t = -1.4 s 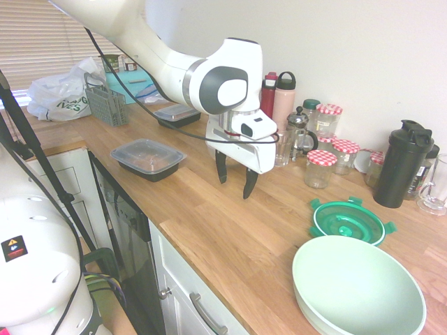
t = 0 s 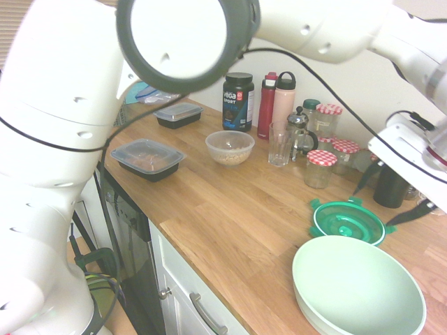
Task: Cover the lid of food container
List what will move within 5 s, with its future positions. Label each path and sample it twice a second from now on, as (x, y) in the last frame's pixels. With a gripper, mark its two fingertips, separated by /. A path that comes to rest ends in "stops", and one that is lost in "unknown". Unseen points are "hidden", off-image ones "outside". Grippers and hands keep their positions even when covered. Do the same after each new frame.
green lid with white handle: (349, 223) (349, 223) (349, 223) (341, 221) (333, 218) (326, 215) (325, 212) (341, 197) (351, 145) (319, 126) (290, 113)
robot gripper: (353, 195)/(386, 225) (372, 214)/(400, 248) (364, 215)/(390, 247) (347, 207)/(373, 237) (337, 206)/(360, 231) (337, 215)/(352, 230) (340, 219)/(348, 228) (364, 198)/(367, 209) (373, 136)/(381, 146) (329, 110)/(340, 112) (290, 92)/(303, 89)

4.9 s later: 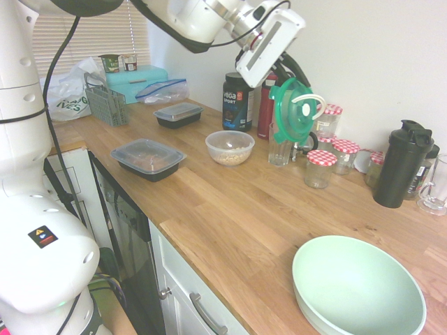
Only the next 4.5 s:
green lid with white handle: (295, 112) (276, 116) (256, 120) (246, 123) (242, 125) (237, 127) (231, 128) (229, 132) (228, 135) (228, 137)
robot gripper: (296, 91)/(309, 87) (275, 96)/(285, 92) (254, 102)/(261, 98) (243, 106)/(249, 101) (240, 108)/(245, 104) (234, 111)/(240, 106) (221, 115)/(228, 107) (214, 117)/(224, 106) (207, 117)/(222, 105) (204, 118)/(221, 105)

